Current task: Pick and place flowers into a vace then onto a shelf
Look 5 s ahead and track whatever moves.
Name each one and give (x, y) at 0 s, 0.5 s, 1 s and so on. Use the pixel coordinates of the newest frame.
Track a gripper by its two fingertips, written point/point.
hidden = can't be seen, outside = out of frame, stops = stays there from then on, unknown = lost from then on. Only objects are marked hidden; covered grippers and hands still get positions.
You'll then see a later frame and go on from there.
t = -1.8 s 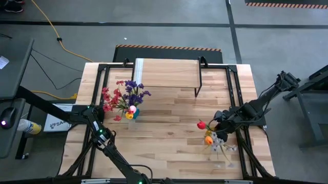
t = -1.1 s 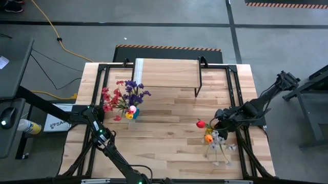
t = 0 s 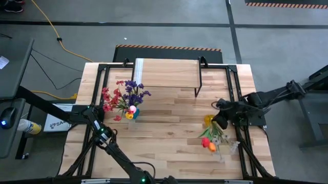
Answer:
yellow vase with tulips and white flowers: (212, 130) (210, 119) (202, 96) (197, 81) (195, 76) (193, 75) (192, 74) (192, 72) (191, 70) stops
robot's right gripper: (212, 119)/(213, 119) (207, 111)/(207, 110) (197, 90)/(197, 90) (195, 72)/(195, 72) (195, 71)/(195, 71) (192, 71)/(192, 70) (191, 69)/(191, 69) (192, 67)/(193, 67) (192, 66)/(193, 66) stops

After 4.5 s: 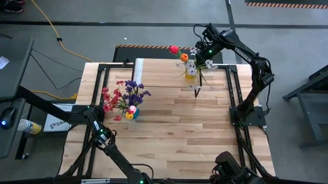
robot's left gripper: outside outside outside outside outside outside (170, 174)/(172, 177) (139, 158)/(141, 160) (134, 147)/(136, 148) (139, 136)/(141, 137) (131, 143)/(133, 143)
robot's right gripper: (191, 66)/(193, 65) (192, 65)/(193, 64) (198, 59)/(199, 58) (213, 44)/(215, 42) (239, 31)/(242, 27) (248, 59)/(248, 54) (276, 92)/(274, 86) (303, 109)/(299, 103) (301, 110)/(298, 103) (300, 107)/(298, 100) (300, 103)/(298, 96)

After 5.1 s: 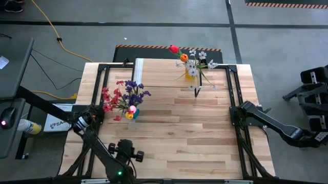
robot's left gripper: (131, 143)/(132, 143) (130, 137)/(133, 138) (132, 132)/(135, 133) (135, 129)/(137, 130) (137, 125)/(139, 126) (138, 124)/(141, 125) (138, 126)/(141, 128) (137, 128)/(139, 129) (133, 129)/(135, 130) (139, 128)/(140, 130) (138, 127)/(140, 129)
robot's right gripper: (300, 103)/(298, 96) (296, 103)/(294, 96) (293, 102)/(291, 95) (291, 102)/(289, 95) (286, 102)/(284, 96) (286, 102)/(284, 96) (286, 101)/(284, 95) (285, 98)/(283, 92) stops

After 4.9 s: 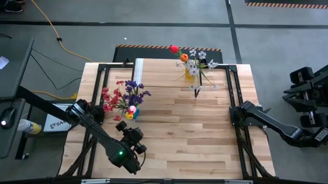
robot's left gripper: (138, 127)/(140, 129) (140, 125)/(142, 126) (141, 125)/(143, 127) (146, 137)/(148, 139) (143, 147)/(145, 149) (139, 152)/(141, 154) (136, 159)/(137, 161) (138, 157)/(140, 160) (150, 148)/(152, 151) stops
robot's right gripper: (284, 98)/(282, 92) (284, 101)/(282, 95) (284, 102)/(283, 96) (284, 101)/(283, 95) (284, 101)/(283, 95) (285, 101)/(282, 95) (254, 99)/(253, 95) (237, 104)/(235, 100) (239, 105)/(238, 101) (237, 103)/(236, 99) (231, 104)/(232, 101)

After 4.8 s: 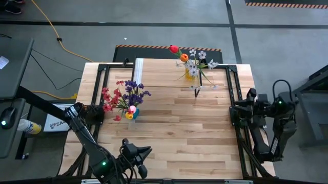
robot's left gripper: (151, 147)/(152, 149) (151, 146)/(152, 148) (151, 145)/(152, 147) (152, 148)/(154, 151) (149, 143)/(157, 157) (139, 147)/(148, 160) (134, 144)/(143, 153) (129, 134)/(140, 140) (127, 127)/(139, 133) (131, 119)/(140, 128) (126, 112)/(137, 121)
robot's right gripper: (232, 106)/(232, 103) (230, 104)/(231, 101) (232, 101)/(233, 98) (232, 100)/(234, 98) (232, 100)/(234, 98) (232, 100)/(234, 98) (235, 93)/(237, 91) (234, 107)/(233, 103) (242, 109)/(241, 105) (242, 105)/(241, 100) (242, 104)/(241, 99)

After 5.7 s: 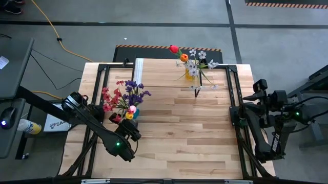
robot's left gripper: (128, 113)/(138, 122) (128, 113)/(138, 121) (127, 114)/(138, 122) (129, 113)/(139, 122) (129, 113)/(139, 122) (130, 114)/(139, 122) (131, 113)/(138, 118) (131, 114)/(135, 118) (132, 114)/(135, 117) (133, 115)/(133, 115) (131, 116)/(132, 116)

